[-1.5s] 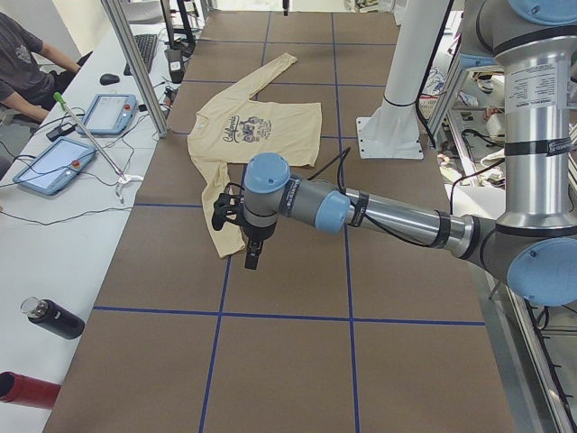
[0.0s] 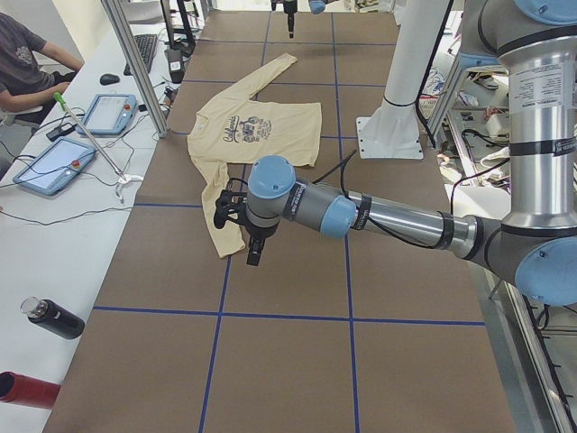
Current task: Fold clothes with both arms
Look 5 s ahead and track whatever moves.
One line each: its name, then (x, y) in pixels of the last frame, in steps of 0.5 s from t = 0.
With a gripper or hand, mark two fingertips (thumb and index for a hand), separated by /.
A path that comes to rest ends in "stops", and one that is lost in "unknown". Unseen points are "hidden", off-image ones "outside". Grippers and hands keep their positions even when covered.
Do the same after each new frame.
robot's left gripper: (253, 259)/(260, 229) (252, 258)/(259, 228) (251, 258)/(259, 227) (250, 255)/(258, 225) (249, 254)/(258, 224) stops
robot's right gripper: (292, 39)/(293, 32) (289, 53)/(291, 46) (286, 56)/(288, 49) (285, 57)/(287, 51) (286, 56)/(288, 51) (287, 56)/(288, 53) (286, 54)/(286, 54) (272, 57)/(272, 57) (255, 72)/(256, 72) (254, 99)/(254, 99) (244, 134)/(244, 134)

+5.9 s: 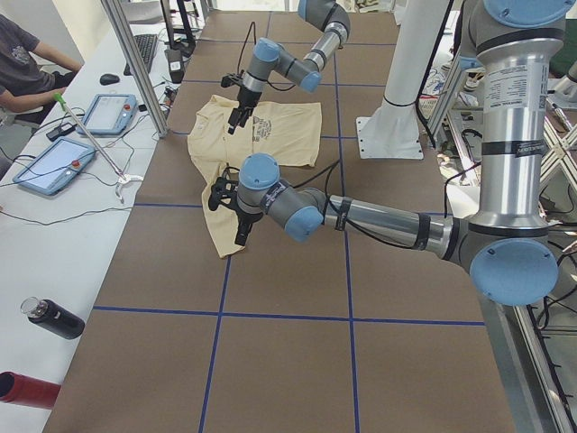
hand on the left: (66, 88)/(71, 90) (66, 88)/(71, 90) (66, 88)/(71, 90) (66, 88)/(71, 90) (63, 89)/(69, 91) (60, 90)/(66, 92) (57, 91)/(62, 94) (45, 92)/(50, 95) (34, 94)/(38, 97) (25, 95)/(30, 98) (25, 95)/(30, 98)
hand on the right: outside outside outside (70, 74)/(77, 77) (58, 79)/(65, 84) (42, 87)/(48, 93) (25, 94)/(32, 103) (20, 93)/(25, 102) (14, 93)/(18, 102) (10, 92)/(12, 101) (8, 92)/(11, 100)
robot's left gripper: (241, 240)/(250, 213) (224, 248)/(231, 223) (217, 250)/(223, 229) (221, 251)/(225, 234) (227, 255)/(231, 241) (226, 258)/(229, 245) (217, 260)/(221, 248) stops
robot's right gripper: (231, 134)/(241, 127) (248, 102)/(258, 98) (259, 81)/(269, 78) stops

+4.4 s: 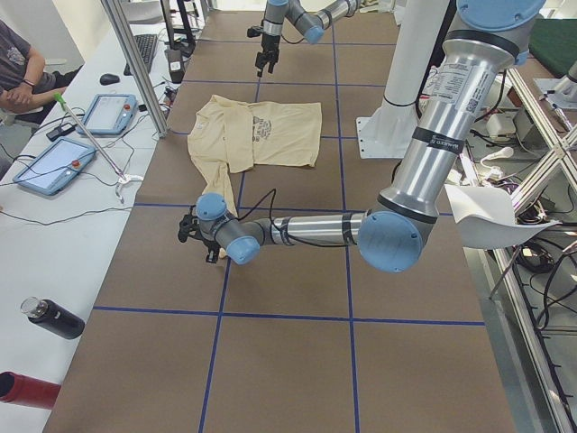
robot's left gripper: (215, 259)/(219, 247) (216, 260)/(220, 248) (218, 260)/(221, 248) (220, 260)/(223, 249) (223, 258)/(225, 249) (230, 235)/(230, 235) (235, 170)/(234, 169) (248, 110)/(248, 109) (254, 83)/(254, 83) (254, 84)/(254, 83) (254, 83)/(251, 76)
robot's right gripper: (260, 78)/(270, 74) (260, 78)/(270, 74) (260, 78)/(270, 74) (260, 78)/(270, 74) (260, 78)/(270, 74) (260, 77)/(270, 73) (261, 72)/(271, 68) (264, 66)/(272, 60) stops

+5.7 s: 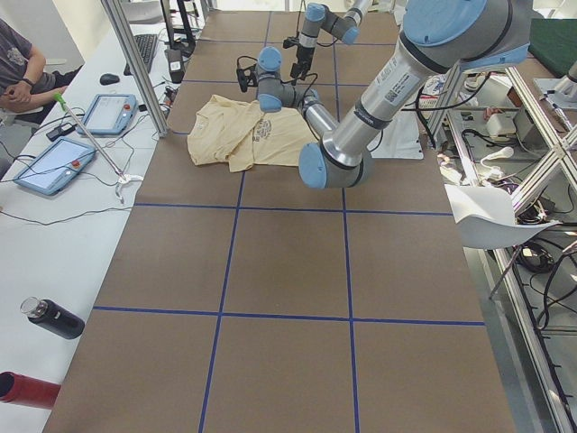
robot's left gripper: (261, 99)/(257, 82) (265, 127)/(266, 109) (267, 141)/(270, 123) (267, 142)/(270, 125) (267, 140)/(270, 122) (268, 140)/(271, 122) (268, 141)/(271, 123) (268, 143)/(271, 125) (271, 143)/(272, 124) (296, 147)/(292, 129) (312, 150)/(306, 130)
robot's right gripper: (294, 86)/(303, 81) (307, 98)/(316, 93) (315, 104)/(325, 100) (315, 104)/(326, 101) (312, 103)/(324, 100) (312, 103)/(323, 101) (313, 104)/(322, 102) (314, 104)/(320, 103) (319, 101)/(319, 101) stops

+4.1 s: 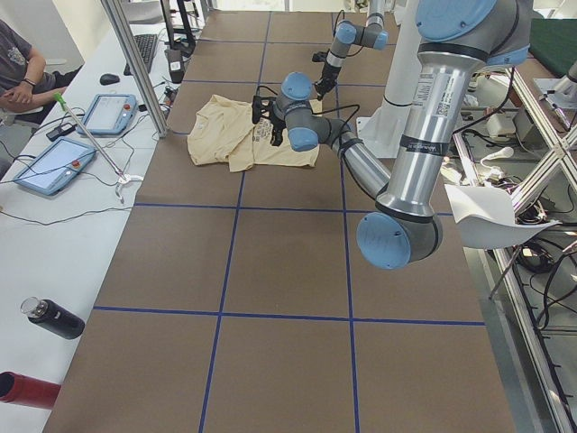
robot's left gripper: (272, 143)/(273, 124) (302, 148)/(297, 131) (314, 150)/(308, 131) (313, 157)/(307, 138) (309, 164)/(302, 148) (308, 166)/(303, 152) (309, 166)/(304, 154) (311, 167)/(306, 155) (312, 165)/(309, 158) (313, 158)/(313, 158) (334, 143)/(334, 143)

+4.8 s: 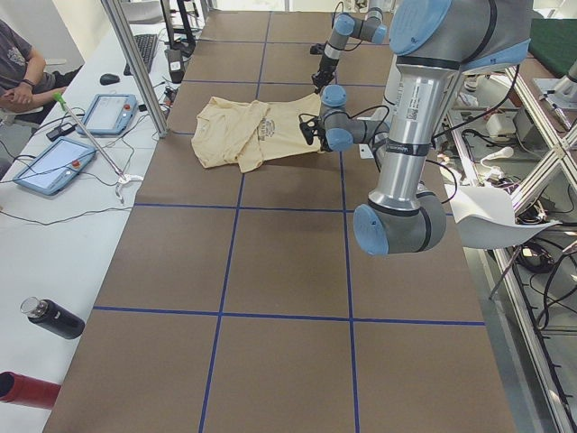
cream long-sleeve shirt: (256, 132) (268, 132) (280, 132) (287, 132) (280, 133) (273, 135) (269, 136) stops
robot's left gripper: (323, 150)/(322, 149) (346, 135)/(346, 135) (350, 130)/(350, 130) (350, 133)/(350, 133) (340, 128)/(340, 128) (298, 130)/(297, 130) (265, 144)/(265, 144) (254, 160)/(254, 160) (247, 167)/(247, 167) (245, 169)/(245, 168) (241, 169)/(240, 166)
robot's right gripper: (317, 94)/(317, 94) (329, 83)/(329, 83) (348, 80)/(348, 80) (354, 79)/(354, 79) (330, 79)/(330, 79) (292, 83)/(292, 83) (265, 85)/(265, 85) (253, 96)/(253, 96) (245, 103)/(245, 103) (241, 102)/(241, 102) (239, 100)/(239, 100)

